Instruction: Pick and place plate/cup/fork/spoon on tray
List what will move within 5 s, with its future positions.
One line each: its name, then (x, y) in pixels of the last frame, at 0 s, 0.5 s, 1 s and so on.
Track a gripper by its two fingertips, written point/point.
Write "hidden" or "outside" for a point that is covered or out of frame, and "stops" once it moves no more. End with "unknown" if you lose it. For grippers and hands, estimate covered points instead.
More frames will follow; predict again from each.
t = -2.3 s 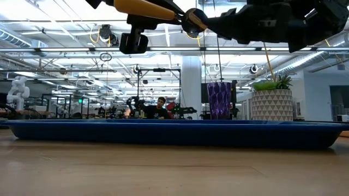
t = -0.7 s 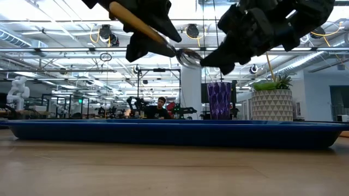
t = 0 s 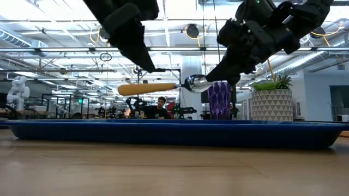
metal spoon with wooden handle: (165, 87) (161, 82) (155, 69) (153, 67) (139, 73) (123, 102) (124, 107) (128, 104) (133, 101) (135, 103) (137, 104)
blue tray: (176, 133) (176, 133) (176, 133) (176, 133) (176, 133) (184, 132) (187, 132) stops
robot's left gripper: (154, 71)/(154, 70) (143, 71)/(143, 77) (151, 71)/(151, 78) (141, 83)/(141, 83) (130, 92)/(130, 92) (103, 139)/(104, 139) (137, 91)/(138, 90) (151, 90)/(152, 89) (149, 106)/(150, 105) (144, 112)/(152, 102) (133, 103)/(142, 89)
robot's right gripper: (206, 79)/(206, 79) (198, 74)/(198, 74) (195, 64)/(195, 64) (196, 63)/(195, 64) (199, 69)/(199, 76) (215, 85)/(212, 95) (213, 72)/(209, 83) (222, 46)/(215, 61) (227, 48)/(219, 62) stops

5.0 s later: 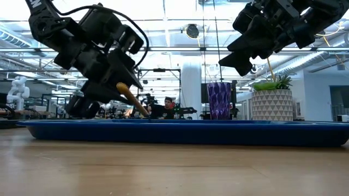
metal spoon with wooden handle: (137, 105) (144, 116) (147, 126) (147, 126) (147, 126) (147, 126) (147, 126) (147, 126) (147, 126) hidden hidden
robot's left gripper: (132, 102)/(141, 87) (111, 116)/(122, 104) (148, 74)/(153, 62) (149, 48)/(151, 46) (85, 81)/(85, 85) (76, 101)/(75, 104) (79, 114)/(77, 117) (81, 118)/(81, 121) (84, 118)/(83, 121) (86, 117)/(86, 121) (91, 117)/(90, 120)
robot's right gripper: (227, 48)/(219, 62) (227, 48)/(219, 62) (226, 46)/(218, 59) (230, 39)/(219, 52) (207, 54)/(206, 61) (182, 63)/(182, 67) (158, 89)/(158, 91) (157, 106)/(156, 107) (149, 116)/(149, 116) (143, 124)/(143, 124) (141, 127)/(141, 127)

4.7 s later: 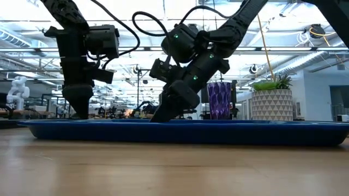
metal spoon with wooden handle: hidden hidden (145, 126) (142, 126) (140, 126) (135, 126) (130, 126) (130, 126) (133, 126) stops
robot's left gripper: (86, 117)/(86, 121) (92, 116)/(92, 119) (92, 116)/(92, 119) (93, 116)/(92, 119) (93, 116)/(93, 119) (93, 116)/(93, 119) stops
robot's right gripper: (147, 127)/(147, 127) (139, 130)/(139, 130) (156, 122)/(156, 122) (159, 120)/(159, 120) (156, 122)/(156, 122) (144, 117)/(144, 117) (135, 113)/(135, 113) (120, 118)/(120, 118) (119, 112)/(119, 112) (131, 122)/(131, 122) (131, 123)/(131, 123)

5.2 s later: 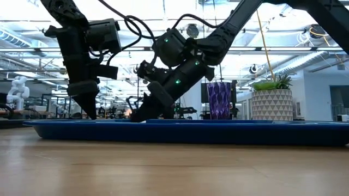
metal spoon with wooden handle: (134, 127) hidden (128, 126) (128, 126) (120, 126) (106, 126) (99, 126) stops
blue tray: (193, 132) (193, 132) (193, 132) (193, 132) (187, 132) (171, 133) (162, 134) stops
robot's left gripper: (96, 116)/(95, 119) (96, 116)/(95, 119) (100, 116)/(101, 118) (94, 117)/(94, 119) (77, 120)/(78, 122) (54, 122)/(54, 124) (59, 116)/(59, 118) (141, 58)/(140, 54) (154, 57)/(155, 57) (154, 58)/(155, 58) (152, 60)/(153, 60)
robot's right gripper: (127, 125)/(127, 125) (121, 124)/(121, 124) (119, 117)/(119, 117) (119, 115)/(119, 115) (129, 77)/(130, 77) (162, 52)/(163, 53) (193, 52)/(194, 53) (230, 59)/(230, 60) outside/(347, 81) outside outside

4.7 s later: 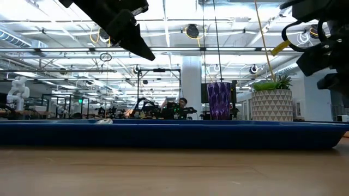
orange plate: hidden hidden hidden (316, 39) (232, 82) (187, 102) (173, 109) (165, 116) stops
robot's left gripper: (154, 58)/(155, 58) (150, 63)/(150, 63) (150, 62)/(151, 62) (150, 62)/(151, 62) (144, 63)/(144, 63) (131, 50)/(131, 49) (115, 59)/(115, 59) (108, 60)/(107, 60) (109, 56)/(110, 56) (113, 52)/(114, 51) (110, 53)/(109, 52)
robot's right gripper: outside outside outside (325, 70)/(325, 70) (237, 95)/(237, 95) (198, 102)/(198, 102) (182, 113)/(182, 113) (180, 113)/(181, 115) (188, 73)/(189, 72) (210, 79)/(210, 78) (219, 88)/(220, 88)

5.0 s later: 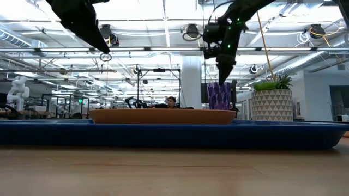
purple faceted cup: (219, 103) (224, 99) (229, 86) (227, 76) (226, 84) (227, 93) stops
robot's left gripper: (110, 53)/(109, 52) (102, 52)/(101, 51) (102, 52)/(100, 50) (103, 51)/(102, 50) (101, 49)/(100, 48) (87, 65)/(86, 65) (88, 66)/(87, 65) (88, 64)/(87, 63) (91, 62)/(91, 60) (95, 57)/(96, 57) (89, 56)/(87, 55)
robot's right gripper: (219, 88)/(220, 88) (224, 95)/(224, 95) (230, 76)/(230, 76) (226, 57)/(225, 57) (228, 71)/(228, 71) (231, 81)/(231, 81) (231, 81)/(230, 83) (234, 57)/(232, 61) (264, 49)/(268, 51) (316, 109)/(323, 107) (306, 115)/(316, 115)

